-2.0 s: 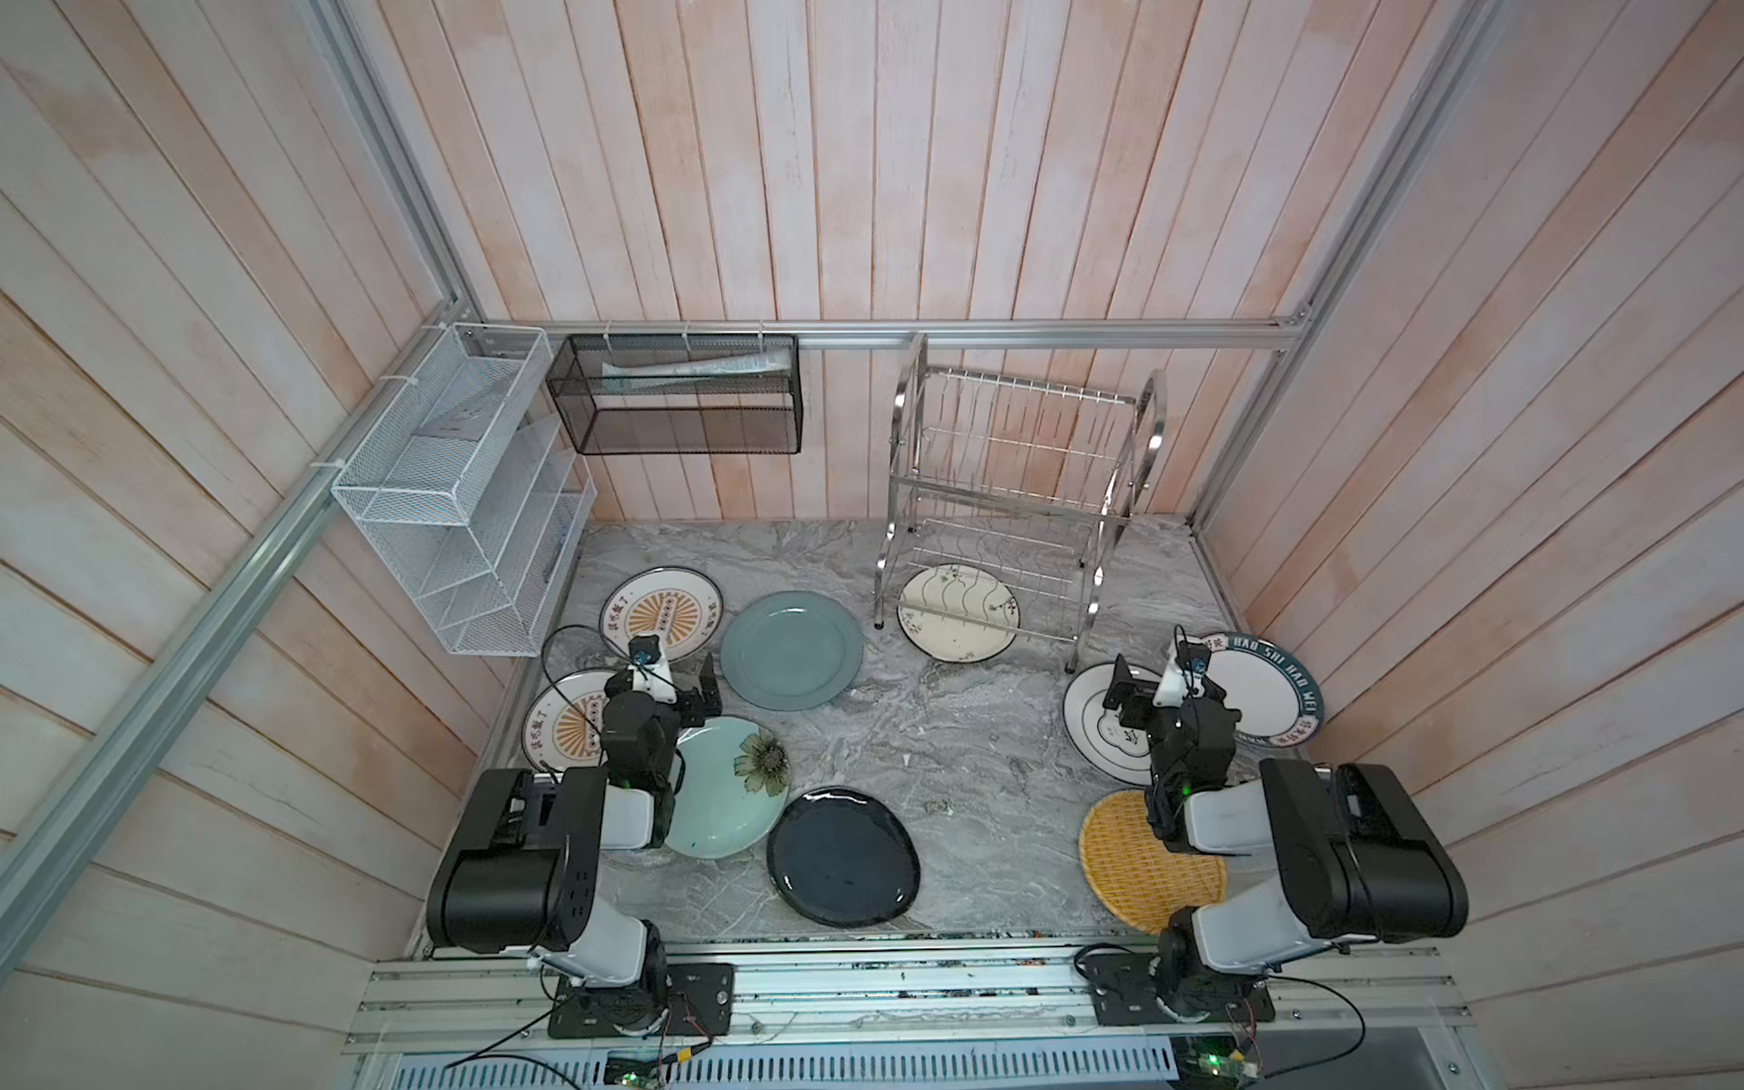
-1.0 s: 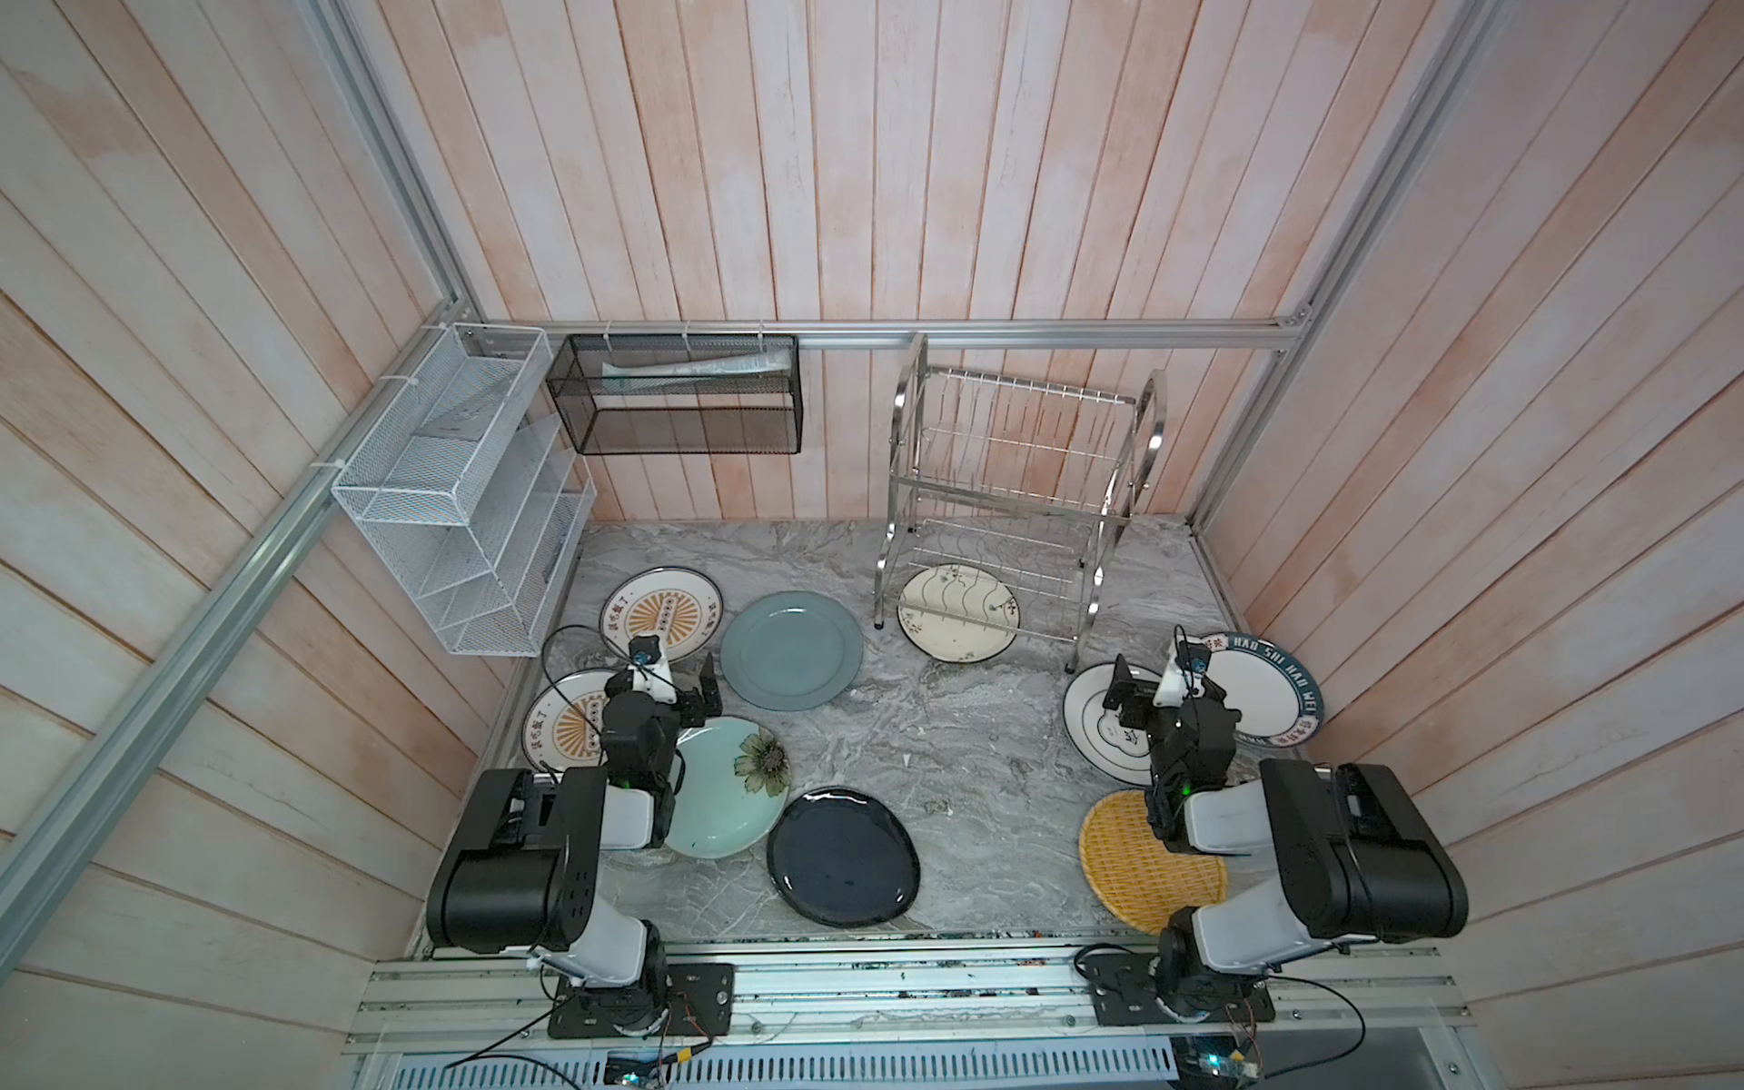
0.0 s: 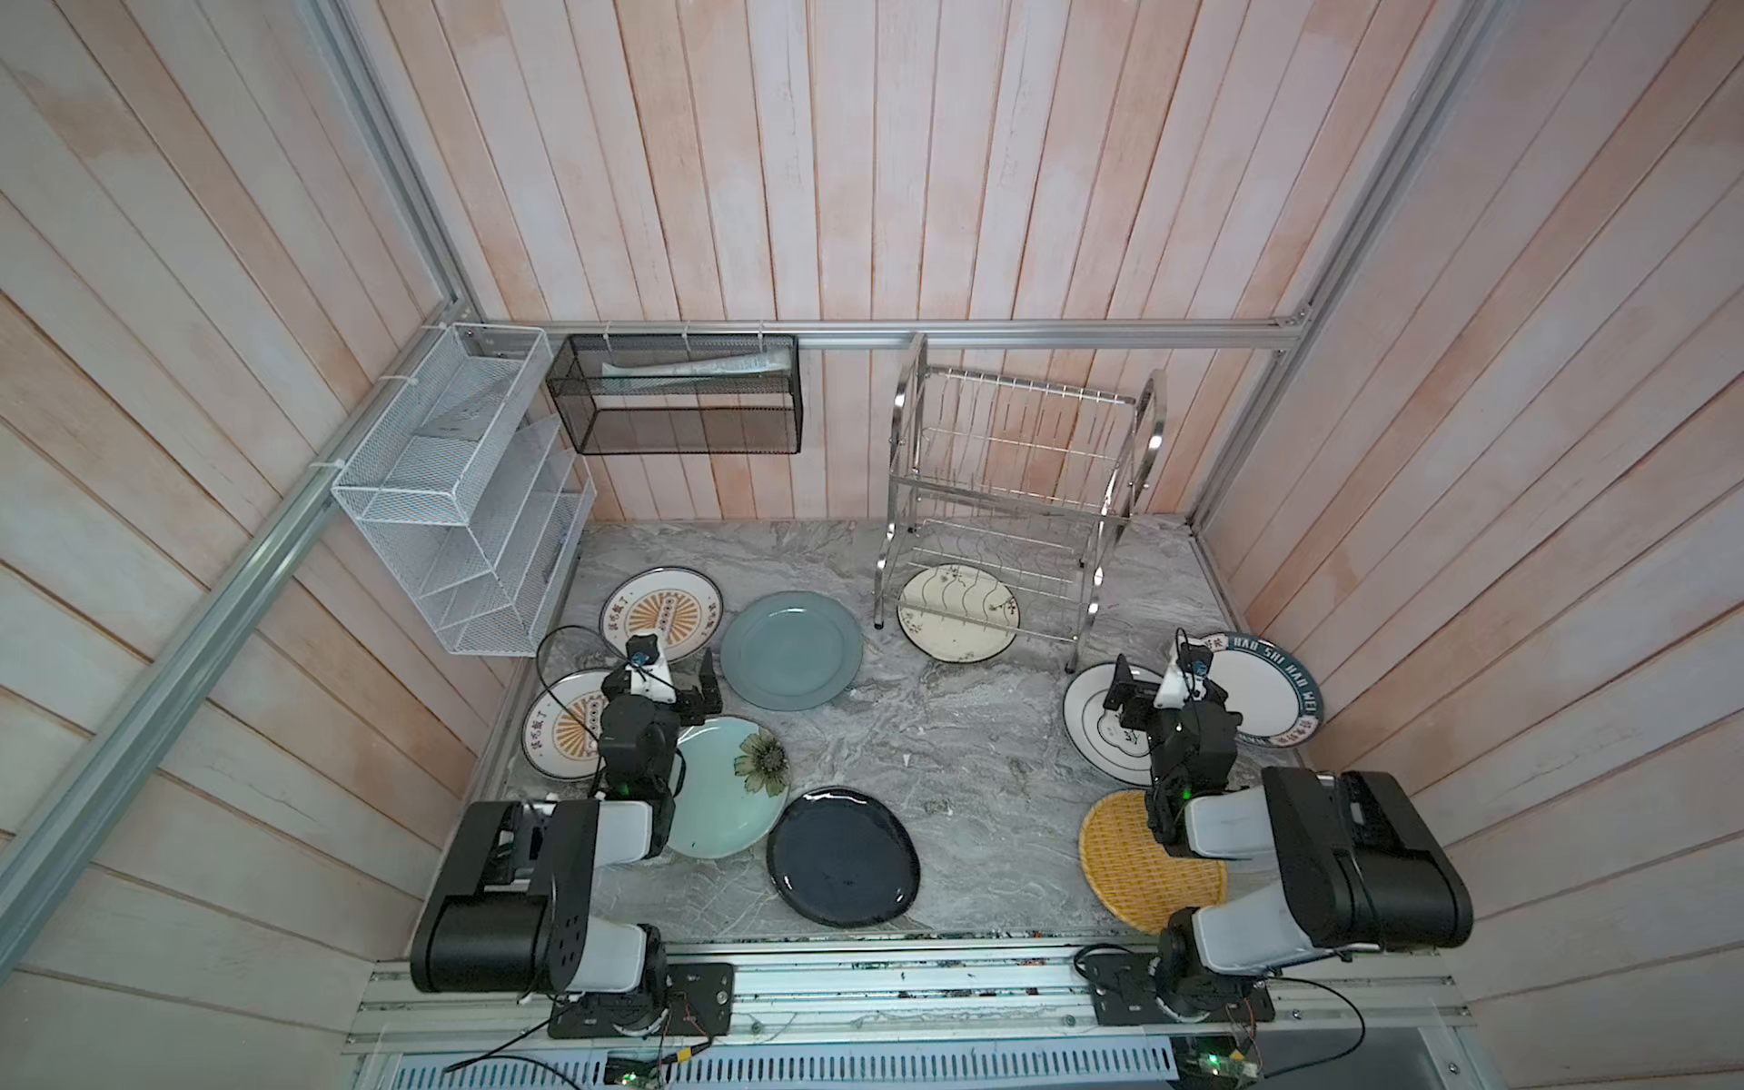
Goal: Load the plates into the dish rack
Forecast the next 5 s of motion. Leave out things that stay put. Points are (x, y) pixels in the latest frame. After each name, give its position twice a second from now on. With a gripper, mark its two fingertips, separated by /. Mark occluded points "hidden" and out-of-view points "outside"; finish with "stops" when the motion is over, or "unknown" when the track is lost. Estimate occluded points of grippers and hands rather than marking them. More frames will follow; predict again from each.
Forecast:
cream floral plate: (956, 613) (956, 613) (956, 613) (956, 613) (956, 613) (956, 613) (957, 613) (958, 610) (935, 652) (940, 703) (950, 713)
left gripper: (632, 649)/(708, 649) (635, 627)/(714, 624) (779, 662)/(842, 684) (902, 662)/(951, 689) (916, 643)/(943, 654) (920, 633)/(941, 642) (929, 630)/(940, 635) (928, 638)/(938, 646) (905, 682)/(913, 687) (902, 730)/(913, 736) (906, 741)/(914, 747)
right gripper: (1123, 654)/(1199, 654) (1180, 616)/(1256, 638) (1150, 624)/(1215, 643) (1104, 651)/(1158, 668) (1093, 668)/(1139, 681) (1086, 677)/(1132, 688) (1088, 679)/(1131, 689) (1093, 679)/(1137, 689) (1100, 678)/(1144, 689) (1095, 676)/(1136, 684) (1067, 676)/(1100, 685)

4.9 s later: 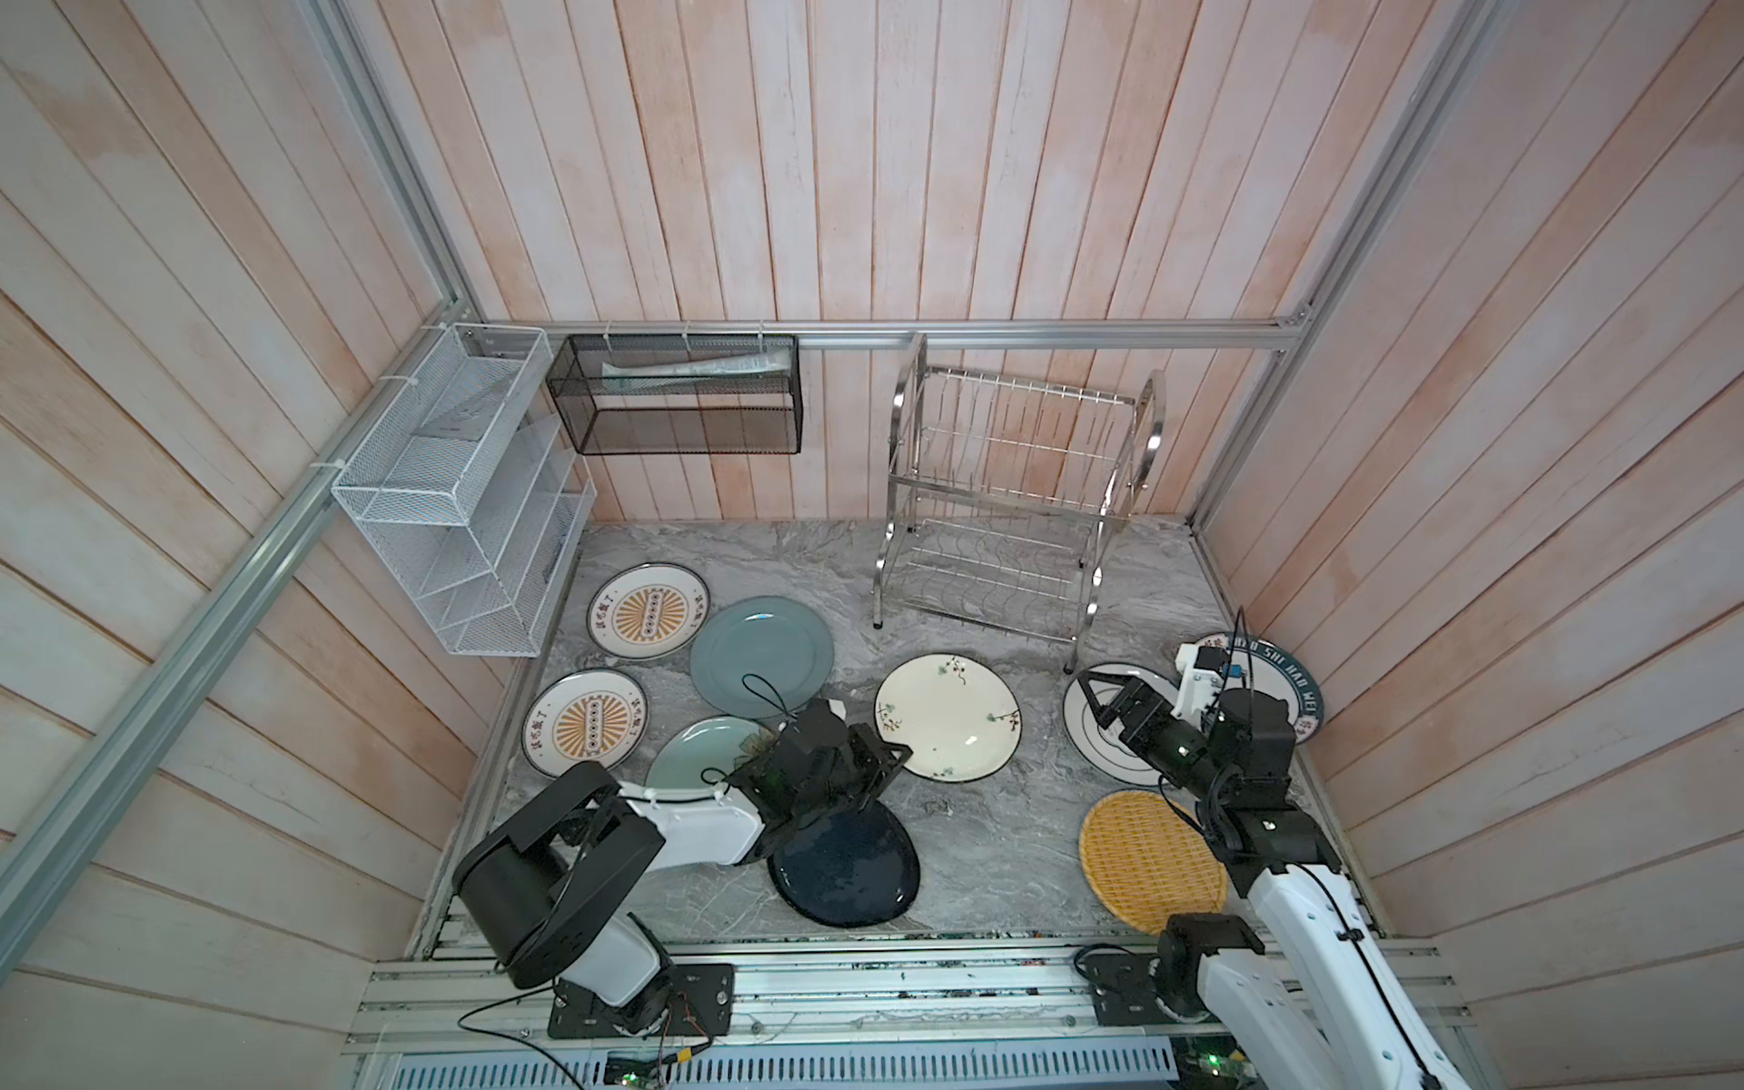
cream floral plate: (948, 717) (959, 700) (966, 694) (970, 690) (970, 692) (993, 690) (1035, 656) (1061, 657) (1065, 666) (1067, 664) (1074, 625)
left gripper: (905, 744)/(913, 749) (910, 728)/(918, 736) (917, 723)/(925, 729) (920, 720)/(929, 725) (923, 715)/(931, 723) (884, 670)/(911, 661) (869, 585)/(892, 594) (877, 556)/(899, 565) (882, 551)/(898, 559) (877, 572)/(893, 579) (860, 584)/(887, 587)
right gripper: (1079, 673)/(1115, 684) (1019, 689)/(1044, 687) (1012, 689)/(1025, 684) (1015, 689)/(1024, 684) (1019, 692)/(1027, 686) (1042, 692)/(1051, 684) (1086, 663)/(1094, 655) (1117, 663)/(1125, 655) (1121, 669)/(1129, 661) (1122, 669)/(1130, 660) (1130, 630)/(1138, 621)

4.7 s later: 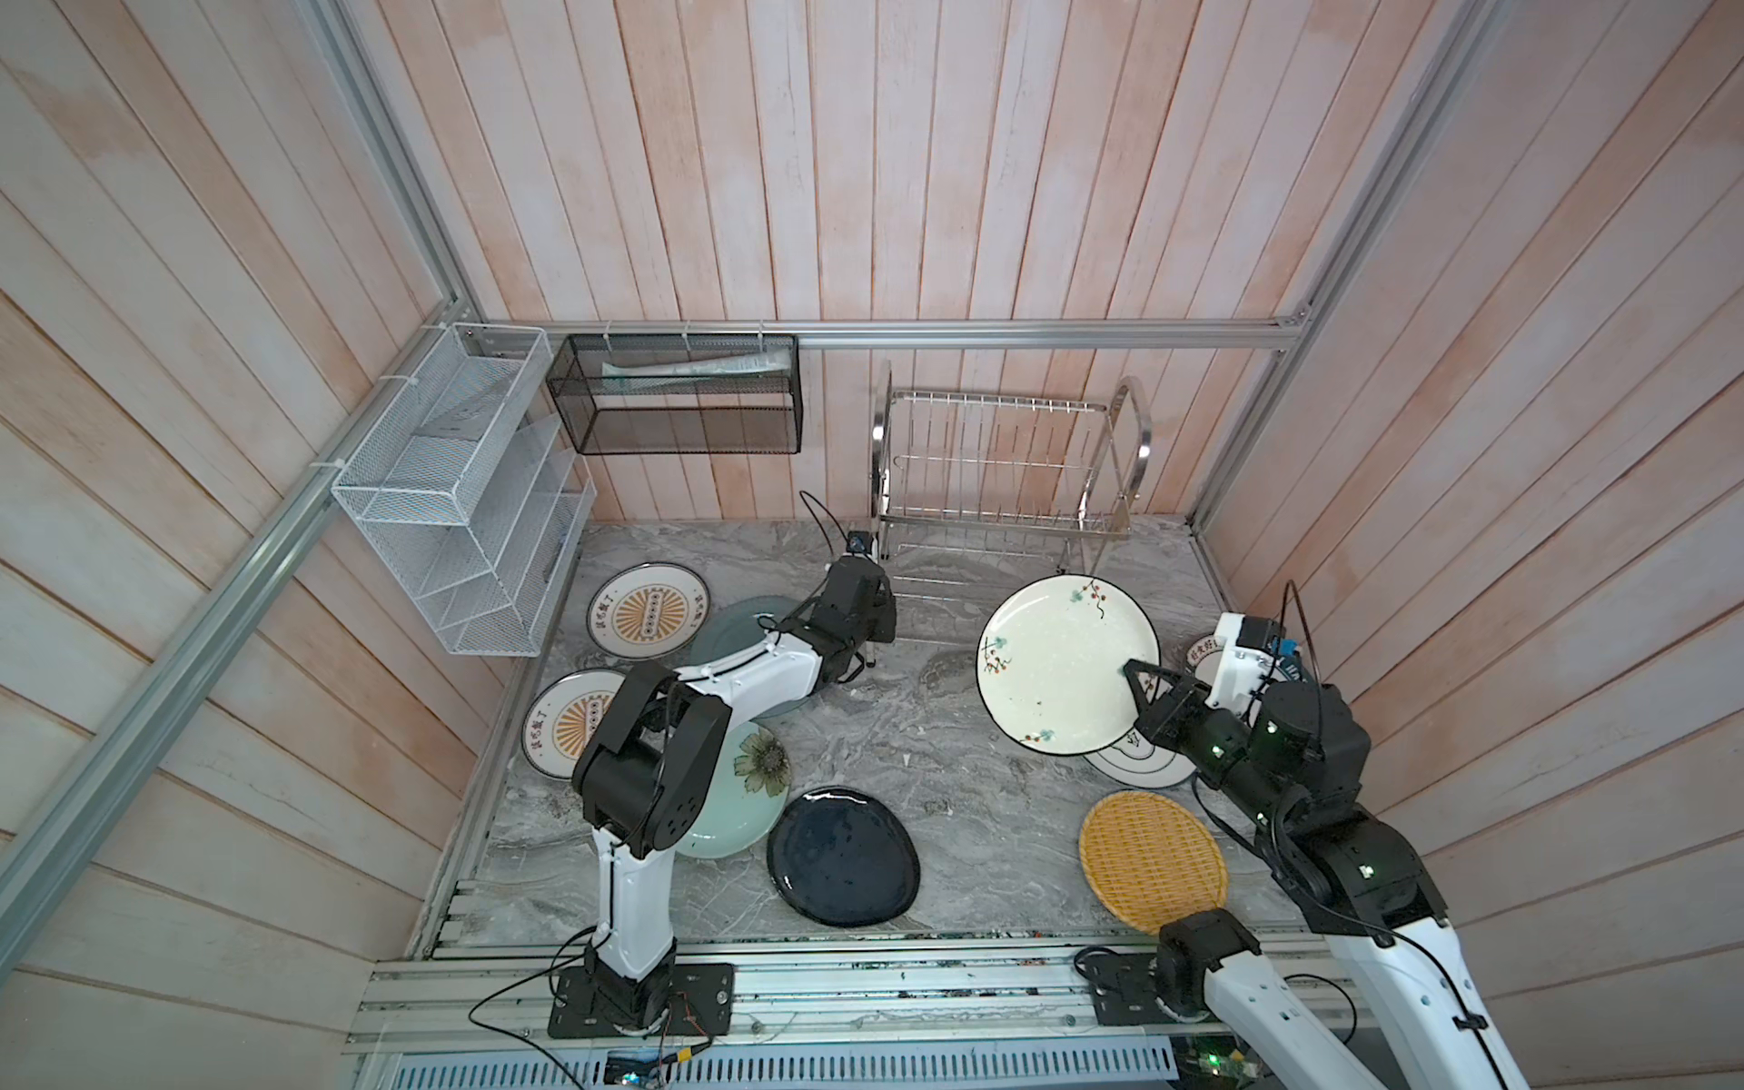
cream floral plate: (1068, 662) (1078, 600) (1088, 538) (1097, 473) (1107, 399) (1085, 392) (1073, 412) (1064, 426) (1055, 439) (1057, 450) (1062, 452)
chrome wire dish rack: (995, 518) (982, 528) (969, 539) stops
left gripper: (875, 583)/(891, 589) (849, 584)/(884, 587) (824, 585)/(877, 585) (795, 599)/(863, 598) (753, 668)/(816, 672) (729, 694)/(794, 706) (724, 704)/(791, 719) stops
right gripper: (1123, 668)/(1131, 659) (1134, 604)/(1143, 596) (1146, 541)/(1154, 533) (1155, 475)/(1164, 466) (1153, 399)/(1166, 387) (1104, 388)/(1121, 377) (1073, 399)/(1089, 394) (1055, 409)/(1072, 407) (1047, 421)/(1063, 418) (1056, 431)/(1072, 428) (1066, 433)/(1084, 431)

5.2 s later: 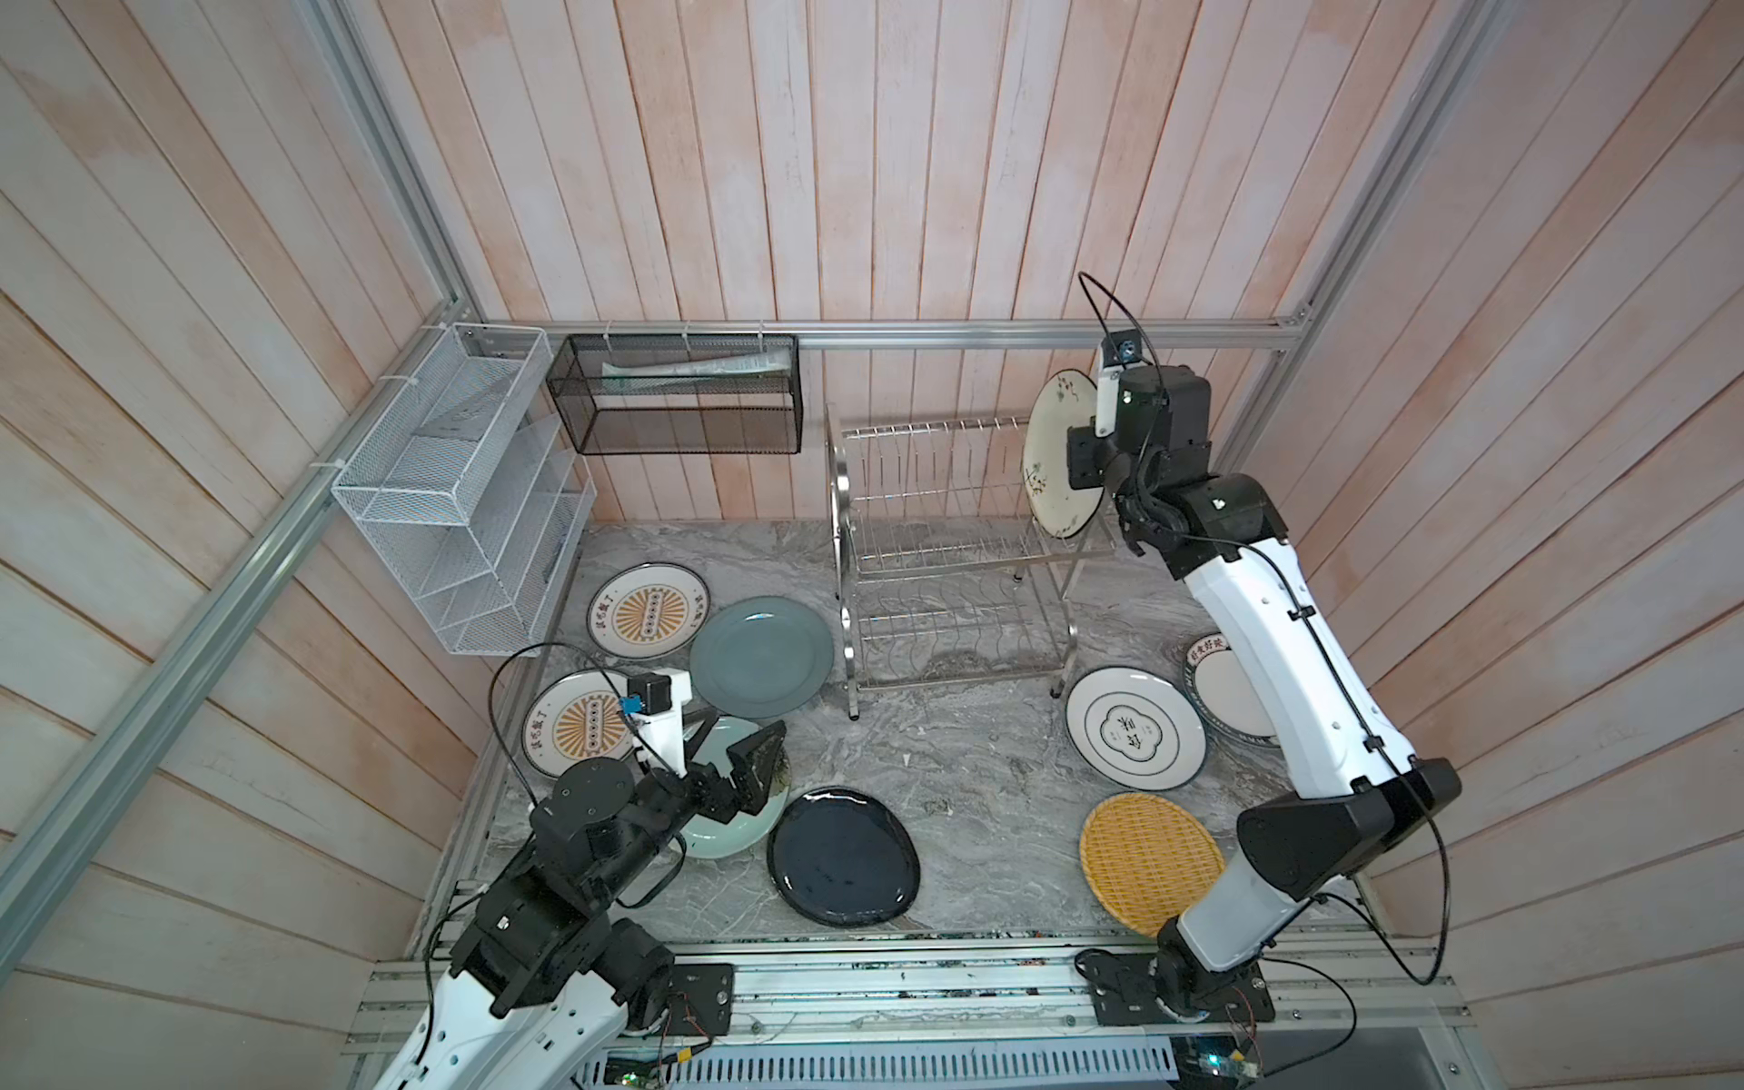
left gripper: (719, 708)/(785, 725) (719, 708)/(785, 725) (721, 708)/(788, 723) (723, 708)/(791, 722) (732, 707)/(798, 723) (735, 695)/(790, 713) (679, 659)/(723, 667) (690, 644)/(717, 659) (699, 644)/(723, 657) (711, 656)/(728, 664) (714, 652)/(723, 657)
right gripper: (1068, 433)/(1087, 431) (1076, 417)/(1109, 411) (1087, 399)/(1135, 401) (1094, 408)/(1159, 415) (1074, 535)/(1155, 531) (1005, 676)/(1056, 653) (933, 744)/(970, 707) (916, 758)/(946, 711) stops

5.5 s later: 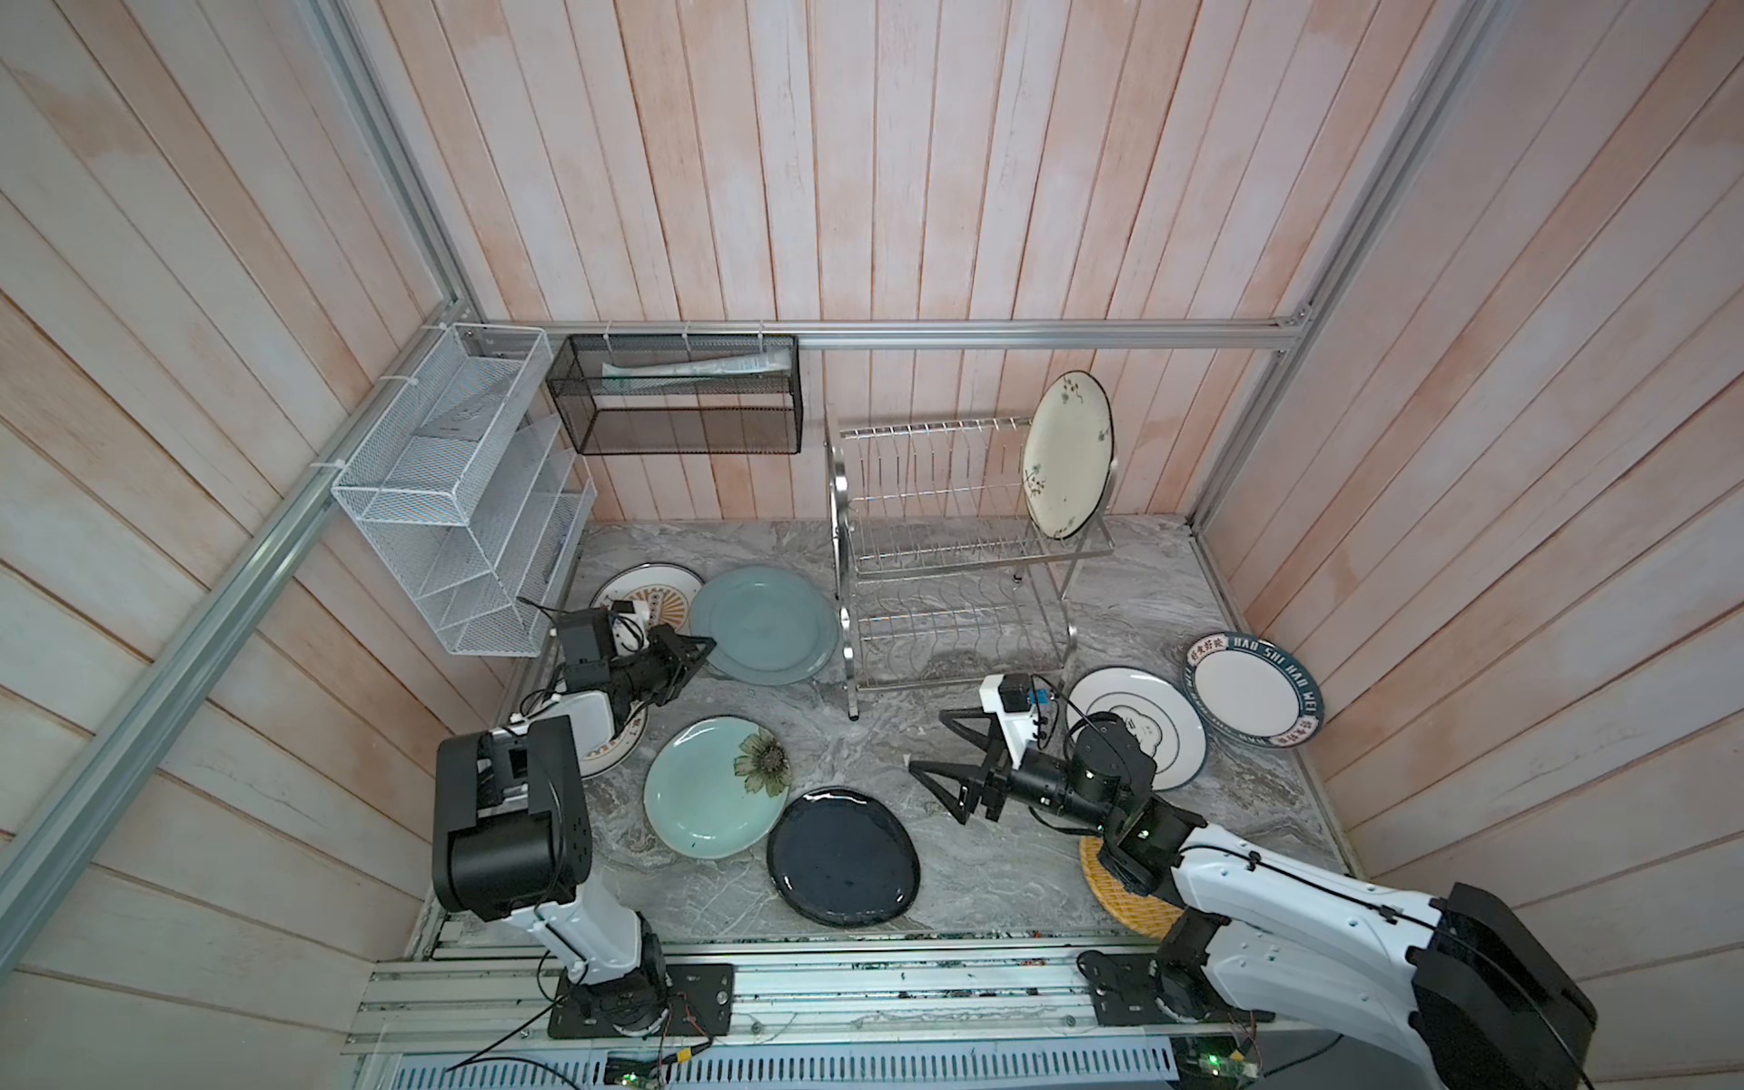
grey-green plate: (763, 624) (725, 604) (730, 622) (790, 683) (857, 710) (897, 714) (913, 703) (926, 714) (943, 640) (959, 567) (986, 520)
left gripper: (708, 635)/(717, 640) (673, 624)/(681, 629) (669, 650)/(680, 656) (718, 709)/(729, 714) (780, 724)/(789, 731) (820, 722)/(828, 728) (834, 711)/(842, 719) (842, 700)/(850, 708) (796, 676)/(828, 692) (749, 651)/(807, 676) (749, 656)/(807, 686)
right gripper: (907, 766)/(937, 714) (907, 764)/(942, 714) (923, 737)/(962, 699) (918, 691)/(959, 671) (924, 683)/(948, 674) (943, 698)/(951, 692) (962, 700)/(973, 695) (978, 708)/(989, 703) (1003, 640)/(1014, 634) (1027, 572)/(1038, 564) (1029, 525)/(1042, 519)

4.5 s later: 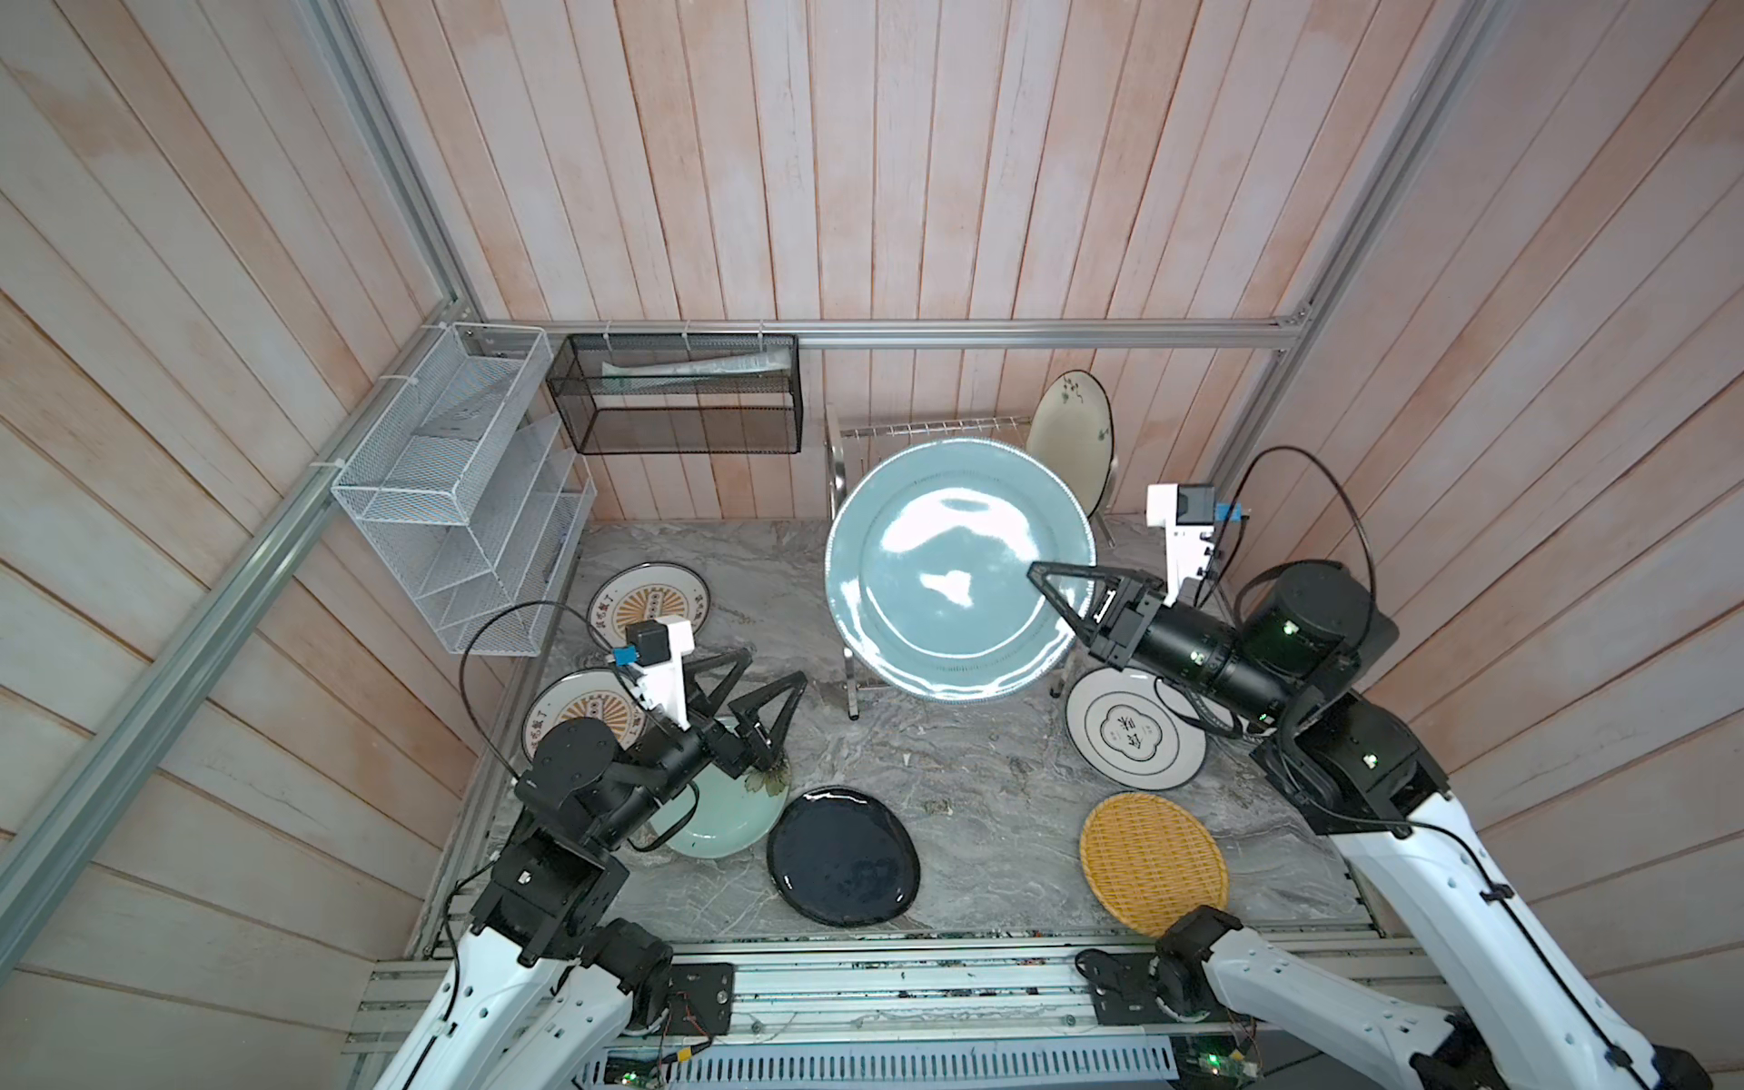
grey-green plate: (959, 567) (986, 520) (1014, 472) (1041, 425) (1036, 439) stops
right gripper: (1027, 572)/(1038, 564) (1029, 525)/(1042, 519) (1031, 478)/(1046, 473) (1033, 431)/(1049, 428) (1030, 444)/(1046, 441) (1035, 444)/(1051, 441) (1037, 448)/(1053, 446) stops

